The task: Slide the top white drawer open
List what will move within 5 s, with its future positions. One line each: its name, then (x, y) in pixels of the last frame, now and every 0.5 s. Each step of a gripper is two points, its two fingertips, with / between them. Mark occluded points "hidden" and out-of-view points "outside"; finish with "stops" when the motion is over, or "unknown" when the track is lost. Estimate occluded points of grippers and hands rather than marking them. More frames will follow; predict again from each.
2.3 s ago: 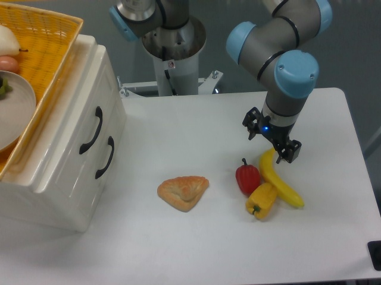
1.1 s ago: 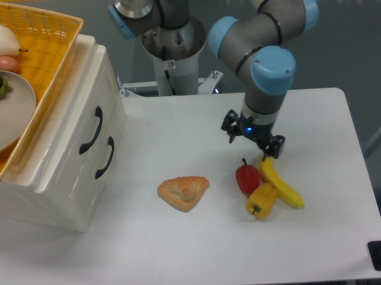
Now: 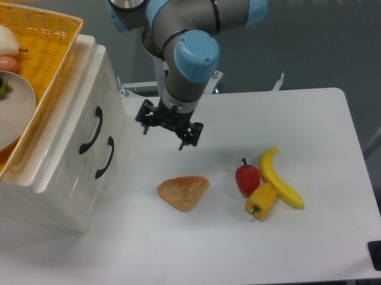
gripper: (178, 146)/(145, 131) (159, 143)/(127, 127) (143, 143)/(111, 126) (133, 142)/(100, 126) (127, 142)/(93, 127) (126, 142)/(93, 128) (125, 141)/(92, 126) (125, 141)/(92, 126) (122, 141)/(91, 127) (117, 141)/(86, 127) (117, 142)/(86, 127)

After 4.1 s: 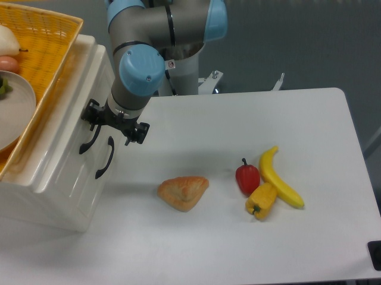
white drawer with black handle: (40, 125) (39, 125) (38, 125) (38, 125) (40, 125) (43, 126) (44, 126) (46, 127) (52, 128) (61, 131) (73, 135)
gripper: (121, 141)/(90, 127) (117, 141)/(86, 127) (116, 141)/(87, 128) (112, 140)/(89, 129) (109, 138)/(90, 129) (104, 136)/(93, 130) (102, 134)/(95, 130) (103, 135)/(97, 132) (108, 136)/(103, 134) (116, 138)/(110, 136) (131, 142)/(125, 140)

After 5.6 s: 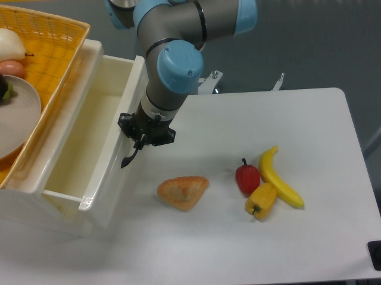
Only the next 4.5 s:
white drawer with black handle: (82, 138) (87, 139) (92, 140) (97, 141) (100, 142) stops
gripper: (138, 146)/(132, 144) (143, 147)/(137, 145) (147, 148)/(142, 146) (154, 149)/(149, 147) (157, 151)/(149, 149) (165, 152)/(153, 148) (172, 153)/(153, 147) (178, 155)/(154, 147) (206, 155)/(171, 144) (257, 156)/(221, 145)

